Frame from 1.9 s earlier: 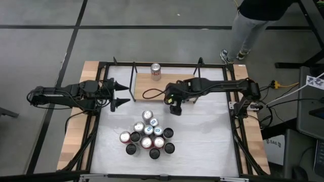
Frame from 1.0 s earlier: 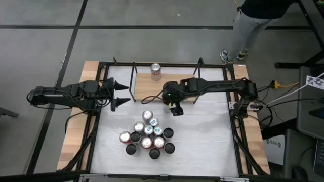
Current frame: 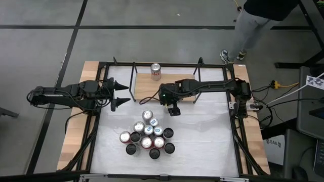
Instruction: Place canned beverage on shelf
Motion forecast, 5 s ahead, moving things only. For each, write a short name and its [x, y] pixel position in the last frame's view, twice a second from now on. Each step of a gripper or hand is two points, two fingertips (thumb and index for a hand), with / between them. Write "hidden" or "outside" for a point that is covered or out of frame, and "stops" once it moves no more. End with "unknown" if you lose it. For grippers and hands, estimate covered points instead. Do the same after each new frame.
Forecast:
clear bottle with black cap: [166, 103] [166, 103] [166, 103] [166, 103] [165, 104] [167, 92] [169, 78] [170, 74] stops
robot's right gripper: [168, 110]/[166, 98] [169, 111]/[167, 99] [169, 110]/[167, 100] [168, 109]/[167, 101] [168, 108]/[166, 100] [168, 93]/[168, 85] [171, 78]/[172, 70] [171, 75]/[171, 68] stops

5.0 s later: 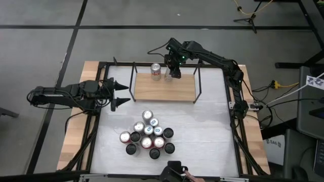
human hand: [183, 177]/[185, 171] [183, 177]/[185, 171] [183, 177]/[185, 171] [183, 177]/[185, 170] [183, 177]/[185, 172] [183, 177]/[185, 172] [183, 177]/[186, 172] [187, 180]/[191, 176] outside outside outside
robot's left gripper: [129, 88]/[131, 99] [129, 88]/[131, 99] [129, 88]/[131, 99] [129, 88]/[131, 99] [129, 88]/[131, 99] [129, 88]/[131, 99] [129, 88]/[131, 99] [129, 88]/[131, 99] [129, 88]/[131, 99] [139, 95]/[138, 106] [143, 109]/[142, 122]
robot's right gripper: [170, 73]/[170, 66] [170, 73]/[170, 66] [170, 73]/[170, 66] [170, 73]/[171, 66] [170, 72]/[170, 65] [170, 72]/[170, 65] [169, 74]/[170, 63] [172, 68]/[173, 57] [175, 72]/[175, 60] [171, 89]/[169, 76] [171, 100]/[168, 87]

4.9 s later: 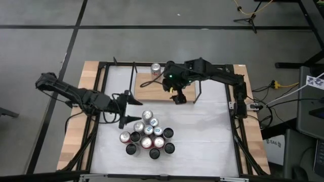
robot's left gripper: [143, 106]/[142, 119] [138, 127]/[138, 140] [134, 128]/[135, 140] [135, 129]/[138, 141] [136, 130]/[139, 141] [136, 131]/[139, 143] [136, 130]/[139, 141] [135, 129]/[138, 139] [135, 129]/[138, 138] [135, 130]/[137, 139] [136, 127]/[138, 137]
robot's right gripper: [170, 98]/[168, 85] [173, 105]/[170, 91] [173, 105]/[170, 92] [173, 105]/[170, 92] [173, 105]/[170, 92] [173, 105]/[170, 92] [174, 105]/[170, 92] [174, 105]/[170, 92] [174, 105]/[170, 92] [174, 105]/[170, 92] [178, 104]/[174, 91]

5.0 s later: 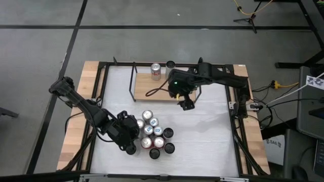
clear bottle with black cap: [136, 136] [139, 132] [141, 130] [143, 128] [145, 126] [151, 100] [160, 87] [167, 84] stops
robot's left gripper: [136, 127]/[138, 137] [140, 123]/[141, 133] [140, 118]/[142, 128] [141, 121]/[142, 131] [144, 115]/[145, 125] [151, 90]/[151, 100] [161, 79]/[160, 88] [171, 78]/[169, 85] stops
robot's right gripper: [178, 104]/[174, 91] [186, 100]/[182, 85] [190, 98]/[186, 83] stops

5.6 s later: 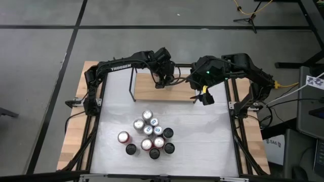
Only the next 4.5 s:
robot's left gripper: [172, 76]/[170, 84] [171, 75]/[170, 84] [171, 75]/[170, 84] [171, 74]/[170, 85] [170, 71]/[169, 82] [167, 66]/[166, 78] [150, 64]/[149, 77] [134, 72]/[133, 85] [127, 79]/[128, 90] [130, 81]/[131, 92]
robot's right gripper: [190, 98]/[186, 83] [190, 98]/[186, 83] [190, 98]/[186, 83] [190, 98]/[186, 83] [190, 98]/[186, 83] [190, 98]/[186, 83] [183, 93]/[180, 78] [180, 93]/[177, 77] [171, 90]/[169, 75] [167, 83]/[166, 70]

